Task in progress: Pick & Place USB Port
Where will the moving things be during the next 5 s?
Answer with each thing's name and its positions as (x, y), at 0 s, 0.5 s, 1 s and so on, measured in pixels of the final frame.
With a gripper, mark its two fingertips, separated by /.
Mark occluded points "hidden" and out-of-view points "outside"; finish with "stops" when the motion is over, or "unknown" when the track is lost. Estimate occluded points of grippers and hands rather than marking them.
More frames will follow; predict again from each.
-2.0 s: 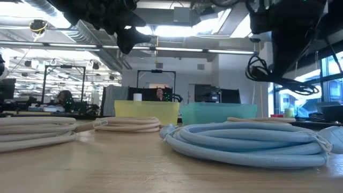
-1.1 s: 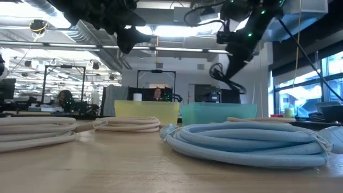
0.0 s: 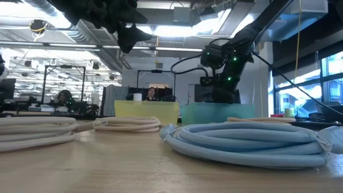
beige coiled cable: (261, 124) (261, 124) (261, 124) (261, 124) (262, 124) (265, 112) (264, 67) (228, 33) (198, 5) (189, 4) (185, 5)
robot's left gripper: (151, 37)/(146, 23) (150, 38)/(146, 23) (148, 42)/(143, 27) (148, 41)/(143, 27) (148, 41)/(143, 27) (148, 41)/(143, 27) (148, 41)/(143, 27) (156, 27)/(150, 13) outside outside outside
robot's right gripper: (213, 118)/(213, 117) (215, 98)/(216, 95) (231, 60)/(225, 70) (262, 99)/(250, 103) (270, 136)/(261, 135) (272, 127)/(271, 126) (263, 72)/(263, 72) (201, 37)/(201, 36) outside outside outside

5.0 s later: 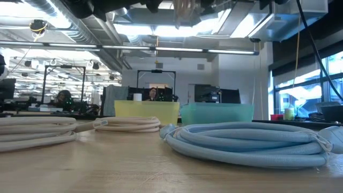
beige coiled cable: (185, 5) (183, 5) (169, 8) (169, 10) (168, 26) (166, 62) (164, 97) hidden hidden hidden hidden
robot's left gripper: outside outside outside outside outside (164, 63)/(164, 63) (163, 109)/(164, 109) (163, 122)/(163, 122) (160, 122)/(161, 122) (167, 72)/(169, 69) (139, 15)/(138, 3)
robot's right gripper: outside outside outside outside (203, 22)/(204, 22) (242, 37)/(243, 39) (242, 37)/(243, 39) (242, 37)/(243, 40) (243, 37)/(244, 40) (243, 37)/(244, 40) (250, 38)/(250, 41)

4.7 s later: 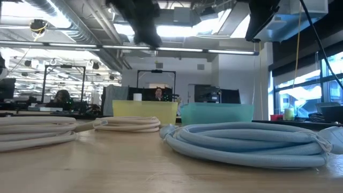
beige coiled cable: (126, 124) (126, 124) (126, 124) (126, 124) (122, 124) (120, 99) (129, 59) (145, 64) (148, 95) hidden hidden
robot's left gripper: (159, 49)/(161, 44) (124, 11)/outside (113, 79)/(118, 76) (106, 106)/(113, 103) (99, 130)/(105, 129) (105, 119)/(106, 119) (133, 47)/(134, 46) (140, 63)/(141, 63) (141, 99)/(142, 99) (141, 116)/(142, 116) (142, 115)/(143, 115)

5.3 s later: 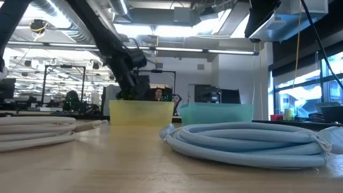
robot's left gripper: (140, 112)/(143, 112) (142, 47)/(144, 41) (96, 28)/(93, 18) (98, 22)/(94, 10) (104, 24)/(100, 13) (105, 24)/(102, 14) (81, 64)/(78, 57) (49, 110)/(41, 107) (36, 117)/(27, 111) (35, 117)/(24, 112) (32, 137)/(24, 136)
robot's right gripper: (246, 34)/(246, 37) (246, 34)/(247, 37) (285, 20)/(282, 27) outside (246, 20)/(248, 25) (255, 34)/(246, 45) (254, 60)/(248, 68) (259, 71)/(251, 79) (266, 88)/(259, 94) (261, 44)/(248, 51) (256, 47)/(247, 53)

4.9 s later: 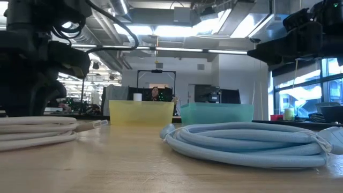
off-white coiled cable: (33, 133) (43, 120) (94, 76) (137, 81) (154, 85) (153, 100) (153, 104) stops
robot's left gripper: (32, 134)/(24, 133) (40, 134)/(39, 134) (114, 71)/(114, 71) (141, 75)/(141, 75) (149, 83)/(150, 83) (143, 103)/(143, 103) (142, 107)/(144, 108) (148, 84)/(152, 81) (161, 51)/(158, 39) (177, 97)/(173, 94) (192, 94)/(191, 85)

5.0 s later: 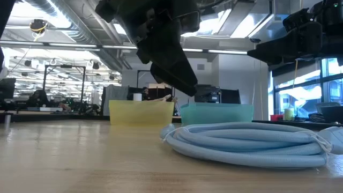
light blue coiled cable: (249, 145) (247, 140) (222, 122) (190, 101) (159, 80) (152, 89) (158, 100) stops
robot's left gripper: (192, 94)/(191, 85) (192, 132)/(193, 126) (199, 145)/(201, 143) (183, 87)/(183, 86) (156, 59)/(156, 60) (148, 85)/(149, 85) (152, 107)/(153, 107) (152, 102)/(155, 100) (152, 84)/(156, 80) outside outside

